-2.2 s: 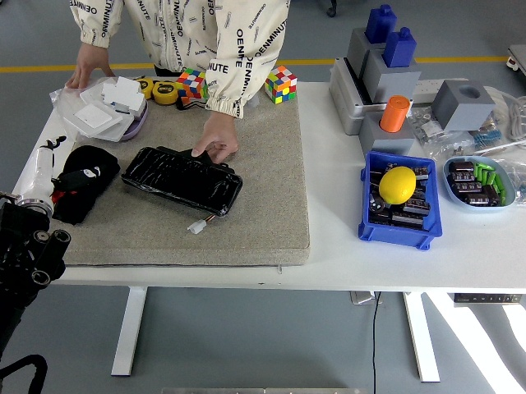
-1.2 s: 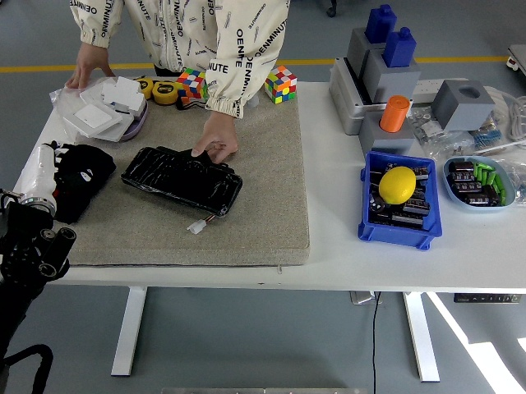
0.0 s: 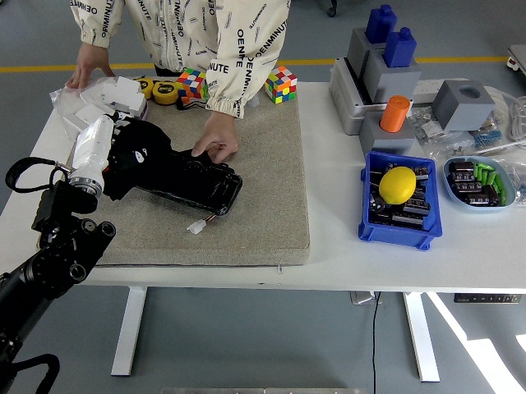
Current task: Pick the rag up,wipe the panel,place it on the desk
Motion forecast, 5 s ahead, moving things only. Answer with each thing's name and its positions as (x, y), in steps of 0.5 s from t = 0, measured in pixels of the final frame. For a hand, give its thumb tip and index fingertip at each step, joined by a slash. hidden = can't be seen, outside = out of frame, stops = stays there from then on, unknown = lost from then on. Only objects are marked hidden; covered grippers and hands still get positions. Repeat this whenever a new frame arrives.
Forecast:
black rag with red tag: (134, 158) (154, 162) (189, 172) (206, 182) (197, 180) (156, 166) (127, 161) (136, 164) (174, 172) (208, 189) (202, 184)
white and black robot hand: (145, 153)/(130, 121) (166, 158)/(154, 126) (202, 171)/(194, 135) (219, 181)/(215, 144) (209, 178)/(203, 142) (167, 162)/(154, 129) (138, 155)/(120, 125) (147, 159)/(131, 128) (184, 171)/(173, 136) (222, 189)/(218, 152) (214, 183)/(209, 146)

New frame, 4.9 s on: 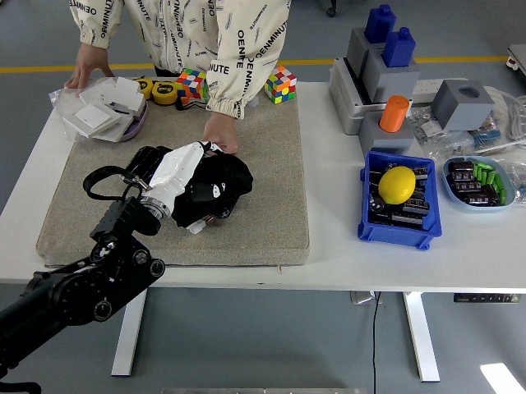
black rag with red tag: (210, 188) (166, 167) (128, 161) (116, 160) (141, 162) (180, 174) (208, 187) (199, 182) (161, 167) (122, 164) (94, 169)
white and black robot hand: (224, 187)/(220, 150) (175, 164)/(164, 130) (137, 155)/(121, 126) (126, 154)/(109, 124) (152, 157)/(137, 126) (192, 172)/(183, 137) (222, 187)/(218, 149) (212, 180)/(206, 144) (171, 163)/(159, 130) (133, 157)/(116, 127) (105, 161)/(85, 134)

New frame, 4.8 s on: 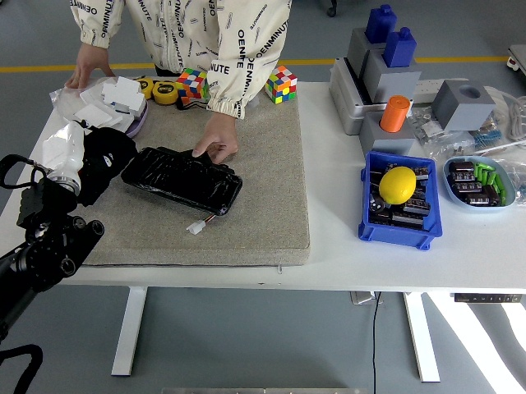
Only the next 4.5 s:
black rag with red tag: (101, 164) (83, 176) (83, 184) stops
white and black robot hand: (112, 157)/(93, 129) (94, 168)/(72, 142) (95, 176)/(74, 146) (92, 133)/(53, 111) (71, 112)/(37, 101) (48, 109)/(26, 108) (49, 115)/(28, 112) stops

